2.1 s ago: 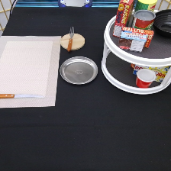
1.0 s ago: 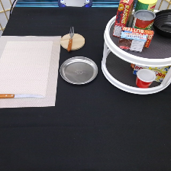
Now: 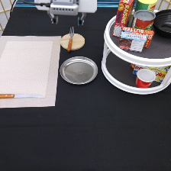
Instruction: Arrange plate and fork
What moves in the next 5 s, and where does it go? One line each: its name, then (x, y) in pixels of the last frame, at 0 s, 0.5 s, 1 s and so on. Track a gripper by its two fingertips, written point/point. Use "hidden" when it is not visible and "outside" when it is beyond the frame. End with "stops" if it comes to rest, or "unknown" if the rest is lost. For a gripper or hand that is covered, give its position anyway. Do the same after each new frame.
round metal plate: (79, 70) (79, 70) (79, 70) (79, 70) (79, 70) (78, 70) (76, 71) (72, 72) (66, 72) (59, 72) (52, 72)
gripper: (57, 23)/(78, 24) (58, 41)/(79, 42) (60, 54)/(80, 56) (65, 63)/(84, 64) (69, 69)/(87, 69) (69, 72)/(87, 71) (66, 72)/(83, 72) (62, 73)/(80, 72) (57, 72)/(74, 72) (50, 72)/(67, 72) (42, 72)/(60, 74)

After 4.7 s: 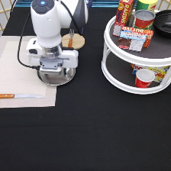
round metal plate: (56, 72) (50, 73) (41, 73) (33, 71) (26, 69) (22, 68) stops
gripper: (47, 72)/(64, 73) (40, 73)/(57, 75) (31, 74)/(49, 75) (21, 72)/(40, 74) (14, 71)/(33, 72) (10, 70)/(28, 72) (20, 65)/(39, 65) (30, 51)/(49, 50) (34, 43)/(53, 43) (42, 37)/(61, 37) (53, 33)/(71, 34)

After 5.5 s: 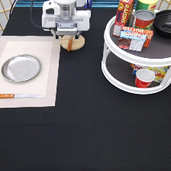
fork with wooden handle: (71, 40) (71, 40) (71, 40) (71, 40) (71, 40) (71, 40) (69, 36) (64, 32) (57, 30) (53, 31) (49, 31)
gripper: (58, 38)/(75, 38) (62, 42)/(78, 41) (63, 43)/(78, 43) (63, 43)/(78, 43) (63, 43)/(78, 43) (66, 43)/(73, 43) (69, 43)/(72, 43) (62, 36)/(64, 36) (54, 35)/(56, 35) (51, 34)/(53, 35) (44, 33)/(46, 34)

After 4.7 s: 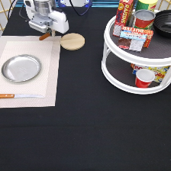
fork with wooden handle: (52, 31) (47, 31) (44, 31) (38, 34) (30, 43) (29, 44) (29, 44) (32, 46) (33, 47) stops
gripper: (49, 34)/(51, 35) (42, 33)/(44, 34) (39, 32)/(40, 34) (34, 35)/(35, 37) (25, 43)/(26, 44) (23, 43)/(23, 45) (24, 44)/(24, 46) (28, 45)/(28, 48) (30, 37)/(30, 48) (33, 28)/(34, 39) (39, 21)/(42, 33)

